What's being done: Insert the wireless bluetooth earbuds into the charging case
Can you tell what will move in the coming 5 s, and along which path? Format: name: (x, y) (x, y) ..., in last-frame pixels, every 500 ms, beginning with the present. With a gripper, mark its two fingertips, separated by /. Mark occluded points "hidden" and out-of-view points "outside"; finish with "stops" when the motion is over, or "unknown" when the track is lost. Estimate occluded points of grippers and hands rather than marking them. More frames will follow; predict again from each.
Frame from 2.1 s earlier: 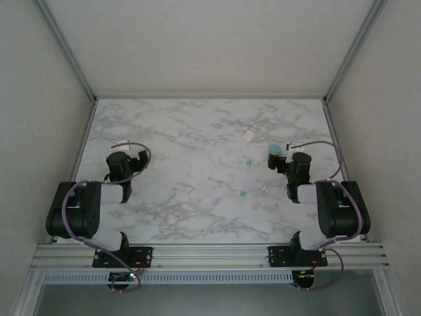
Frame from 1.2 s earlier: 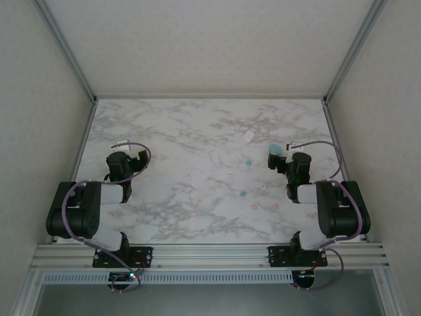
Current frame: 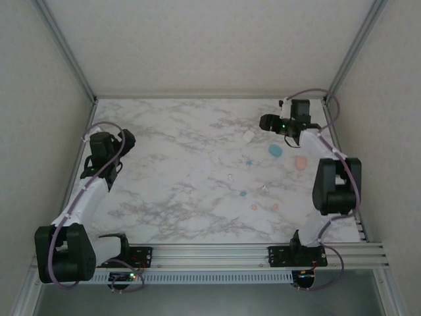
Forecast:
white charging case: (249, 136) (249, 136) (247, 137) (243, 138) (237, 141) (234, 150) (236, 151) hidden (210, 140) (216, 140) hidden
robot's left gripper: (107, 149)/(124, 134) (120, 156)/(136, 141) (119, 162)/(135, 147) (119, 161)/(136, 147) (121, 161)/(138, 147) (122, 160)/(139, 147) (122, 161)/(140, 148) (129, 160)/(145, 147) (167, 134)/(178, 129) (206, 138)/(216, 139) (212, 141)/(216, 142)
robot's right gripper: (261, 122)/(274, 125) (250, 125)/(260, 130) (242, 127)/(251, 132) (235, 140)/(245, 144) (235, 142)/(246, 139) (231, 149)/(240, 140) (232, 148)/(239, 141) (224, 154)/(229, 148) (212, 149)/(216, 139) (213, 146)/(218, 135) (213, 146)/(218, 136)

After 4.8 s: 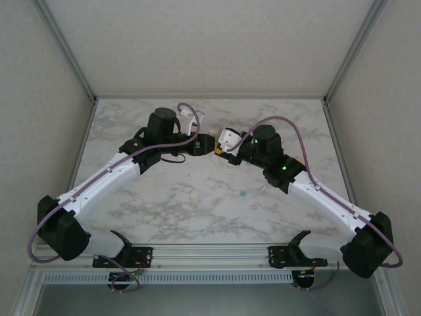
white charging case: hidden hidden hidden hidden hidden hidden (202, 146) (202, 143) (203, 141) (200, 141) (196, 140)
robot's left gripper: (211, 141)/(218, 142) (212, 141)/(217, 142) (212, 142)/(216, 143) (211, 145)/(216, 146) (210, 145)/(215, 146) (210, 143)/(213, 144) (199, 145)/(201, 148) (200, 141)/(202, 145) (202, 141)/(204, 145) (202, 142)/(204, 145) (190, 143)/(193, 146)
robot's right gripper: (213, 146)/(218, 135) (213, 147)/(217, 136) (212, 150)/(216, 139) (212, 151)/(216, 140) (212, 152)/(216, 141) (211, 154)/(219, 135) (224, 136)/(235, 126) (212, 148)/(219, 142) (209, 145)/(217, 140) (207, 134)/(217, 128) (254, 116)/(268, 118)

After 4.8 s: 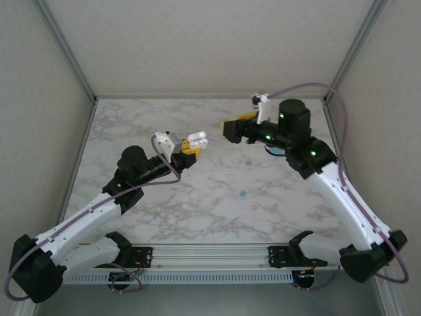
white charging case: (198, 140) (192, 140) (186, 140) (186, 140) (186, 141) (186, 141) (186, 142) stops
robot's left gripper: (195, 142)/(198, 146) (187, 142)/(190, 145) (184, 142)/(187, 145) (183, 142)/(186, 146) (183, 143)/(186, 146) stops
robot's right gripper: (221, 124)/(237, 118) (247, 151)/(258, 154) (230, 169)/(242, 169) (224, 173)/(235, 171) (224, 176)/(233, 174) (224, 177)/(232, 175) (225, 177)/(232, 175) (226, 177)/(232, 175) stops

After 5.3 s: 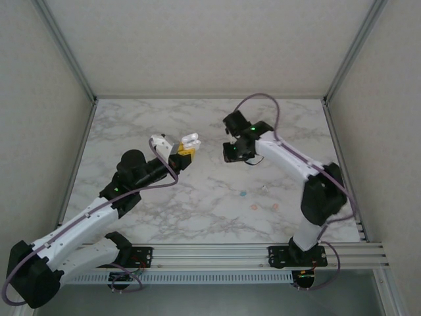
white charging case: (191, 142) (203, 138) (209, 138) hidden hidden hidden hidden (207, 136) stops
robot's left gripper: (188, 144)/(192, 147) (201, 140)/(204, 143) (208, 140)/(211, 143) (207, 137)/(210, 140) stops
robot's right gripper: (227, 158)/(233, 158) (226, 124)/(231, 124) (211, 126)/(215, 126) (199, 132)/(203, 132) (200, 132)/(204, 132) (200, 133)/(205, 132) (200, 135)/(206, 133) (202, 134)/(209, 133) (202, 134)/(209, 133) (205, 131)/(213, 130) (211, 142)/(217, 140)

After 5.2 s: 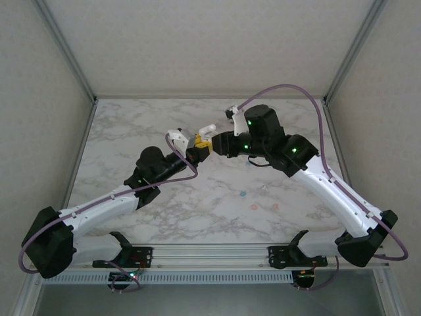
white charging case: (208, 133) (208, 133) (209, 134) (210, 135) (210, 135) (206, 136) (201, 137) stops
white earbud: (207, 136) (207, 137) (207, 137) (207, 138) (207, 139) (203, 140) (198, 141) stops
robot's left gripper: (207, 136)/(210, 139) (207, 136)/(210, 139) (208, 138)/(211, 140) (209, 138)/(212, 141) (209, 138)/(212, 141) (204, 137)/(207, 140) (198, 141)/(201, 144) stops
robot's right gripper: (210, 143)/(216, 141) (208, 144)/(213, 143) (208, 143)/(213, 142) (206, 143)/(212, 141) (207, 140)/(214, 138) (265, 140)/(276, 143) (257, 182)/(270, 182) (254, 188)/(267, 189) (254, 190)/(266, 192) (257, 189)/(267, 190) (258, 189)/(267, 190)

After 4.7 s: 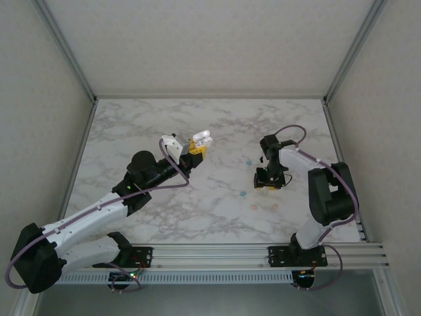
white charging case: (203, 139) (203, 139) (203, 139) (204, 139) (207, 139) (212, 137) stops
white earbud: (199, 143) (200, 143) (200, 143) (200, 143) (204, 143) (209, 140) stops
robot's left gripper: (200, 142)/(203, 145) (200, 142)/(204, 145) (200, 142)/(204, 145) (200, 142)/(204, 145) (204, 143)/(207, 146) (211, 139)/(214, 142) stops
robot's right gripper: (257, 188)/(267, 189) (258, 189)/(267, 189) (259, 189)/(266, 189) (260, 188)/(265, 188) (250, 150)/(256, 150) (229, 131)/(234, 130) (221, 131)/(226, 129) (218, 131)/(223, 129) (215, 134)/(221, 131) (214, 136)/(220, 133) (213, 138)/(220, 134)

